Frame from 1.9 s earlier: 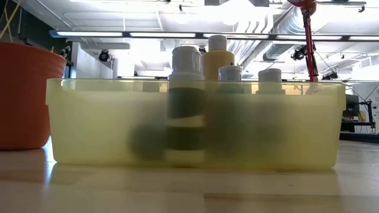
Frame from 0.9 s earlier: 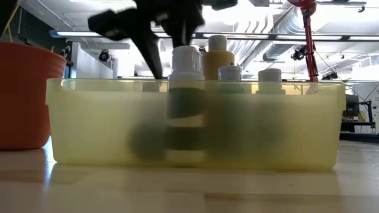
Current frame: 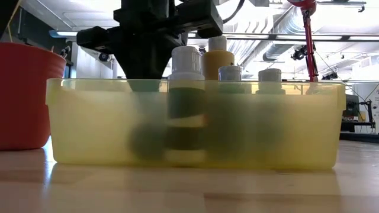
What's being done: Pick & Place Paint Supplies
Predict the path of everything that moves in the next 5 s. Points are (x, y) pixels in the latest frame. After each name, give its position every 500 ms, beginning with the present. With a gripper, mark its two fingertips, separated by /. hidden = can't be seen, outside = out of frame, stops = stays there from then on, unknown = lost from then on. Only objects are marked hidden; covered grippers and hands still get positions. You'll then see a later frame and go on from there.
robot's left gripper: (143, 102)/(150, 102) (140, 101)/(141, 101) (148, 54)/(148, 54) (107, 49)/(107, 49) (116, 57)/(116, 57) (156, 59)/(156, 59) (157, 87)/(157, 86) (144, 114)/(153, 109) (144, 117)/(164, 107) (150, 130)/(172, 120) (147, 138)/(170, 129)

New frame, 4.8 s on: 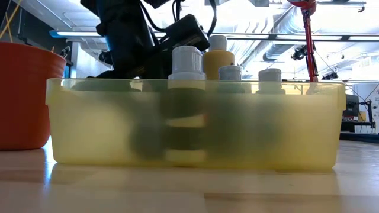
dark blue paint bottle with white cap: (161, 140) (155, 140) (145, 140) (130, 139) (132, 134) (141, 117) (150, 81) (159, 40) hidden hidden hidden
robot's left gripper: (147, 137)/(170, 127) (146, 140)/(168, 131) (133, 143)/(154, 136) (109, 146)/(131, 142) (118, 144)/(137, 139) (142, 118)/(155, 112) (132, 93)/(143, 89) (156, 45)/(167, 40) outside outside outside

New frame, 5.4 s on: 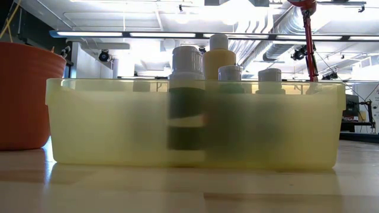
dark blue paint bottle with white cap: hidden hidden hidden hidden hidden hidden hidden (243, 1) (264, 26) (271, 57) (271, 70)
robot's right gripper: outside outside outside outside outside outside outside outside outside/(242, 7) (238, 29)/(243, 40) (239, 37)/(244, 47)

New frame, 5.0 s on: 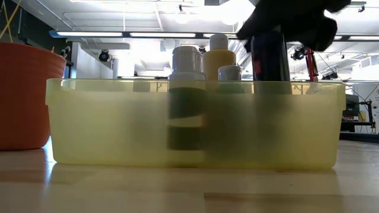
dark blue paint bottle with white cap: (271, 70) (274, 96) (274, 102) (273, 108) stops
robot's right gripper: (239, 37)/(244, 47) (237, 66)/(241, 74) (241, 69)/(245, 79) (238, 53)/(243, 69) outside outside outside outside outside outside outside

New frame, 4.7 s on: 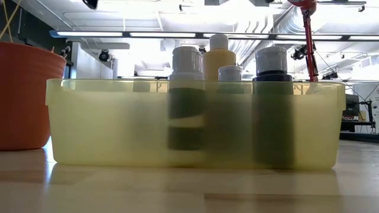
robot's left gripper: outside outside outside outside (120, 3)/(120, 3) outside (121, 1)/(121, 1) outside (95, 29)/(95, 29) (98, 57)/(98, 57) (98, 61)/(98, 61)
robot's right gripper: outside outside outside (308, 1)/(307, 1) (306, 12)/(306, 12) (301, 51)/(301, 51) (298, 53)/(298, 53) stops

